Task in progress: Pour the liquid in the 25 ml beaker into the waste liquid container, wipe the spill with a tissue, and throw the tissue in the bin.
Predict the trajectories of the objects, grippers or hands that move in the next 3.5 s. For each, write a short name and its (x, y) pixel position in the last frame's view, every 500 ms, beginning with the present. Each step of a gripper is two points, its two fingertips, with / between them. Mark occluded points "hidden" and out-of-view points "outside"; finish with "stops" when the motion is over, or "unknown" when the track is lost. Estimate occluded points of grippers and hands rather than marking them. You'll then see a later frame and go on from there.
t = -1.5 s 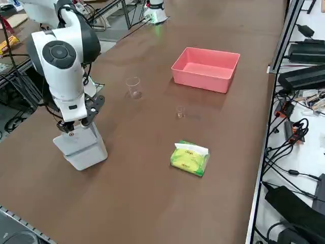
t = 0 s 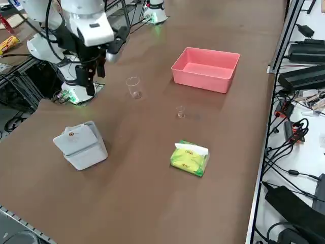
gripper: (91, 94)/(102, 76) (107, 78)/(119, 63) (123, 59)/(138, 46) (137, 41)/(152, 30) (139, 41)/(154, 30) (141, 40)/(156, 30) (147, 41)/(161, 30) (149, 40)/(162, 29)

